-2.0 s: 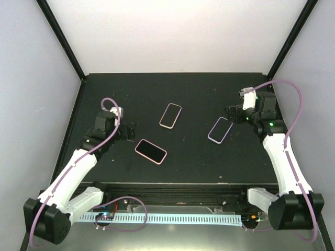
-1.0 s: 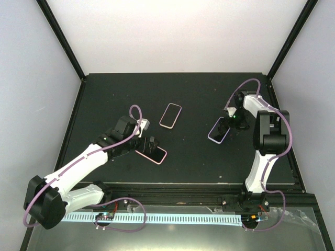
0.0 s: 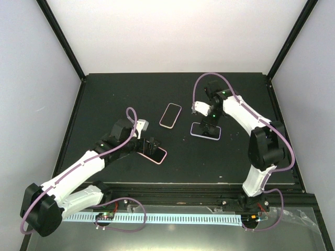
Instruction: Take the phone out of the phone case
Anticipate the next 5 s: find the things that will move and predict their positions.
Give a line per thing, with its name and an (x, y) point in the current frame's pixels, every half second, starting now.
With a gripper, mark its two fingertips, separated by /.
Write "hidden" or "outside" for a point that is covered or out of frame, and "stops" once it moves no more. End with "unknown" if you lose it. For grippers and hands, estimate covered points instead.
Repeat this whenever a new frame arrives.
lavender phone case: (206, 131) (205, 132) (206, 132) (200, 126) (193, 118) (191, 113) (191, 113) (180, 118) (170, 125) (172, 129) (173, 132)
teal phone with black screen: (206, 131) (205, 132) (206, 132) (200, 126) (193, 118) (191, 113) (191, 113) (180, 118) (170, 125) (172, 129) (173, 132)
left gripper: (161, 143)/(158, 152) (161, 145)/(158, 154) (161, 146)/(158, 154) (163, 136)/(160, 144) (177, 116)/(176, 123) (187, 112)/(188, 118) (188, 112)/(188, 116) (179, 115)/(178, 118) (170, 122)/(169, 124) (172, 125)/(170, 127) (173, 128)/(171, 130)
right gripper: (204, 125)/(212, 134) (205, 126)/(209, 137) (207, 126)/(206, 139) (205, 122)/(202, 134) (201, 119)/(194, 129) (199, 116)/(190, 124) (199, 116)/(189, 124) (194, 121)/(186, 132) (189, 125)/(184, 140) (187, 129)/(183, 142) (187, 136)/(183, 144)

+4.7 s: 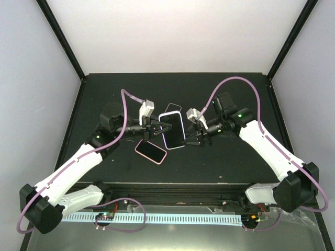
lavender phone case: (172, 130) (174, 133) (175, 136) (174, 134) (174, 134) (174, 137) (174, 140) (173, 140) (171, 145) (172, 138) (172, 138)
teal phone with black screen: (172, 130) (174, 133) (175, 136) (174, 134) (174, 134) (174, 137) (174, 140) (173, 140) (171, 145) (172, 138) (172, 138)
left gripper: (172, 126)/(171, 128) (173, 129)/(172, 131) (173, 129)/(171, 131) (174, 132)/(173, 134) (173, 132)/(172, 133) (173, 134)/(171, 135) (173, 136)/(172, 138) (172, 135)/(171, 137) (170, 140)/(168, 142) (171, 134)/(169, 136) (171, 135)/(169, 136)
right gripper: (187, 131)/(183, 142) (187, 139)/(183, 144) (188, 142)/(185, 146) (188, 141)/(185, 144) (187, 141)/(184, 145) (188, 143)/(188, 156) (189, 147)/(187, 157) (188, 147)/(186, 158) (186, 141)/(190, 154) (188, 142)/(190, 156) (187, 141)/(186, 151)

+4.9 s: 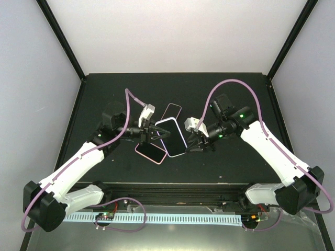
lavender phone case: (172, 137) (171, 143) (171, 143) (171, 143) (171, 142) (171, 141) (172, 137) (176, 127) (180, 116) (194, 119) (197, 125)
teal phone with black screen: (172, 137) (171, 143) (171, 143) (171, 143) (171, 142) (171, 141) (172, 137) (176, 127) (180, 116) (193, 119) (196, 125)
left gripper: (171, 134)/(169, 135) (170, 139)/(169, 141) (170, 140)/(169, 141) (170, 139)/(169, 141) (170, 139)/(169, 140) (170, 137)/(169, 139) (171, 133)/(169, 134) (174, 118)/(173, 120) (177, 104)/(176, 106) (183, 126)/(183, 134) (193, 133)/(196, 141)
right gripper: (187, 141)/(185, 151) (186, 141)/(188, 154) (185, 142)/(188, 155) (186, 144)/(187, 156) (185, 142)/(187, 155) (184, 142)/(185, 152) (184, 139)/(185, 149) (187, 130)/(187, 138) (190, 121)/(189, 127) (200, 124)/(199, 128) (204, 127)/(203, 131)

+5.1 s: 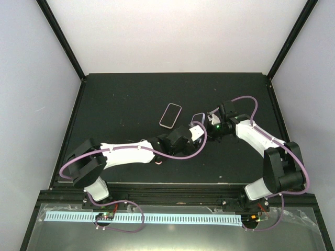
lavender phone case: (197, 126) (196, 125) (198, 124) (201, 121) (212, 118) (225, 97) (227, 105) (232, 104) stops
teal phone with black screen: (196, 126) (196, 125) (195, 124) (197, 120) (181, 101) (150, 104) (148, 105) (147, 107) (145, 108) stops
left gripper: (195, 134)/(199, 141) (190, 131)/(198, 136) (189, 130)/(194, 133) (192, 126)/(196, 128) (177, 106)/(180, 107) (148, 109)/(151, 110) (147, 109)/(151, 109) (146, 110)/(150, 111) (145, 111)/(149, 113) (146, 111)/(151, 114) (174, 109)/(171, 118)
right gripper: (204, 128)/(203, 131) (205, 126)/(204, 130) (204, 124)/(203, 128) (206, 123)/(204, 127) (213, 124)/(212, 127) (228, 103)/(227, 105) (231, 109)/(229, 112) (236, 108)/(234, 110) (241, 104)/(239, 109) (244, 98)/(241, 107) (228, 110)/(228, 116)

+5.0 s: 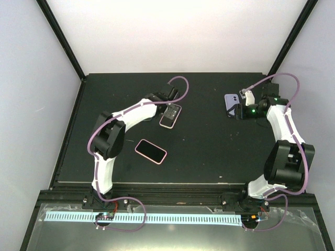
phone in pale pink-cream case: (171, 116) (171, 116) (171, 116) (170, 116) (167, 112) (167, 106) (163, 106) (162, 105) (167, 107) (173, 119) (170, 122)
left gripper: (174, 109)/(171, 118) (172, 109)/(184, 115) (168, 111)/(181, 117) (166, 111)/(177, 117) (161, 110)/(175, 113) (160, 107)/(176, 108) (156, 109)/(172, 108) (155, 109)/(170, 107) (160, 95)/(161, 107) (162, 116)/(163, 120) (165, 116)/(165, 118)
right gripper: (228, 110)/(228, 116) (225, 112)/(225, 117) (225, 112)/(225, 117) (225, 112)/(225, 117) (216, 112)/(215, 117) (192, 111)/(190, 115) (175, 114)/(174, 120) (173, 113)/(172, 118) (177, 115)/(176, 118) (185, 127)/(183, 130) (183, 129)/(181, 132)

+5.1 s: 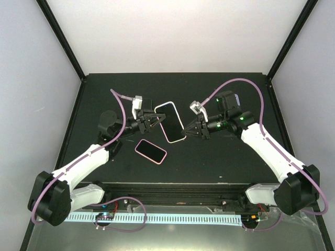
phone in pale pink-cream case: (170, 122) (170, 123) (171, 128) (171, 131) (170, 130) (168, 127) (167, 122) (167, 119) (168, 126) (169, 132) (170, 130)
left gripper: (166, 116)/(165, 118) (166, 116)/(165, 118) (168, 120)/(167, 122) (168, 123)/(167, 125) (167, 122)/(166, 124) (166, 118)/(165, 120) (165, 114)/(164, 116) (165, 111)/(164, 113) (165, 117)/(164, 119) (166, 124)/(165, 125) (167, 121)/(166, 123)
right gripper: (183, 130)/(181, 133) (183, 129)/(182, 133) (184, 133)/(184, 141) (183, 140)/(182, 148) (182, 140)/(181, 147) (181, 138)/(179, 143) (181, 133)/(179, 138) (181, 130)/(180, 135) (183, 130)/(182, 137) (184, 130)/(184, 142) (183, 138)/(183, 151)

